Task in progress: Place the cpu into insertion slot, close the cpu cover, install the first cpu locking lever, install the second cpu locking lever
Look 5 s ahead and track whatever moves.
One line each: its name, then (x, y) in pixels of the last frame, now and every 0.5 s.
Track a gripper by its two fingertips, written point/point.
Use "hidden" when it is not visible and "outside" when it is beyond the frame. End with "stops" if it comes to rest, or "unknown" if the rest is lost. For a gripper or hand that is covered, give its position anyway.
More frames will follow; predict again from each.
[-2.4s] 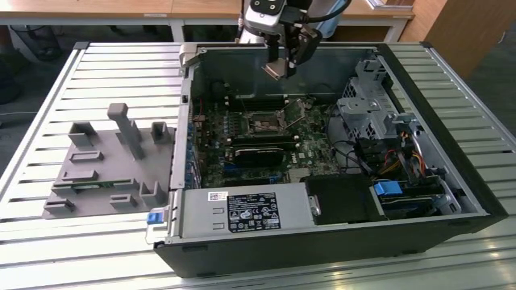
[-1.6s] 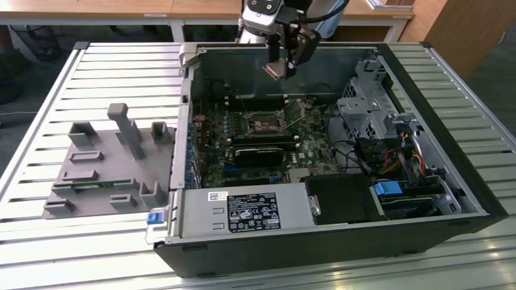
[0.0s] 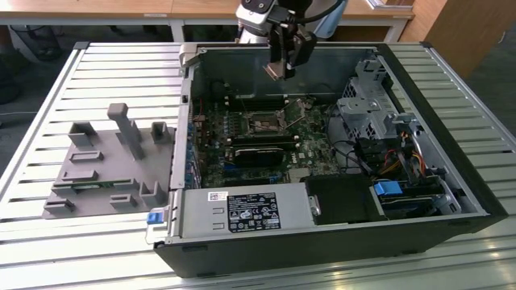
silver CPU chip: (279, 69) (279, 70) (280, 70) (280, 70) (281, 70) (281, 71) (281, 72) (280, 75) (280, 78) (279, 81) (278, 84)
gripper: (288, 79)/(277, 65) (288, 79)/(277, 65) (288, 79)/(278, 65) (287, 80)/(279, 65) (286, 81)/(280, 66) (286, 82)/(281, 66) (285, 83)/(281, 68) (284, 86)/(280, 71) (284, 90)/(279, 75) (282, 93)/(278, 78) (282, 95)/(278, 80)

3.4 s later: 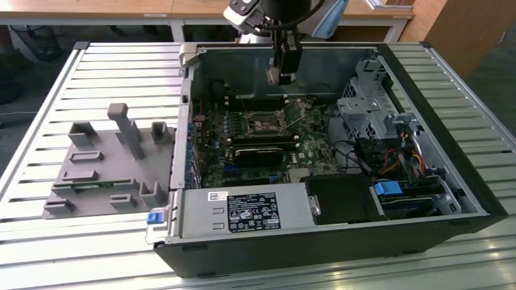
silver CPU chip: (281, 74) (280, 77) (279, 80) (278, 83) (278, 86) (277, 89) (277, 91) (276, 92) (275, 93) stops
gripper: (284, 86)/(281, 70) (284, 89)/(280, 74) (283, 92)/(278, 77) (282, 95)/(278, 80) (281, 97)/(277, 82) (281, 99)/(277, 84) (281, 100)/(277, 85) (280, 102)/(276, 87) (279, 103)/(275, 88) (278, 105)/(275, 90) (277, 107)/(274, 92)

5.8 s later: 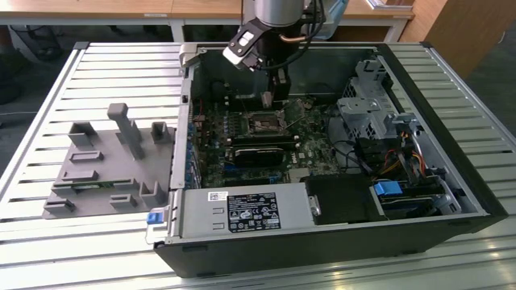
silver CPU chip: (273, 99) (272, 101) (271, 103) (270, 105) (269, 108) (268, 111) (267, 114) (267, 116) (266, 118) stops
gripper: (277, 109)/(274, 94) (275, 110)/(272, 96) (274, 112)/(271, 98) (273, 115)/(270, 101) (271, 118)/(269, 104) (271, 121)/(268, 106) (270, 123)/(268, 109) (270, 125)/(267, 111) (269, 127)/(267, 112) stops

